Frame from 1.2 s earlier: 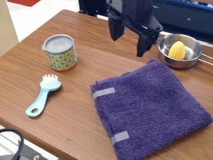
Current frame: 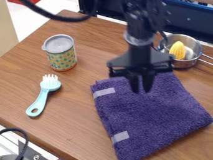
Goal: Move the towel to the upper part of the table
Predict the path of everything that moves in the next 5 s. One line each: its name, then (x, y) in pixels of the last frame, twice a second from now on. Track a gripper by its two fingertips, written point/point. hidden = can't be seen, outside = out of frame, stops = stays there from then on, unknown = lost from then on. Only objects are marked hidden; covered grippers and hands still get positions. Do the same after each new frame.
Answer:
purple towel: (147, 109) (147, 109) (141, 109) (136, 104) (131, 96) (125, 86) (124, 76) (122, 65) (119, 59) (117, 59) (116, 59)
black robot gripper: (136, 93)/(147, 92) (142, 106)/(148, 105) (131, 110)/(136, 110) (124, 104)/(128, 105) (119, 92)/(123, 93) (112, 78)/(116, 79) (113, 67)/(117, 67) (112, 56)/(116, 57) (108, 50)/(112, 51) (99, 38)/(111, 39) (86, 19)/(112, 19)

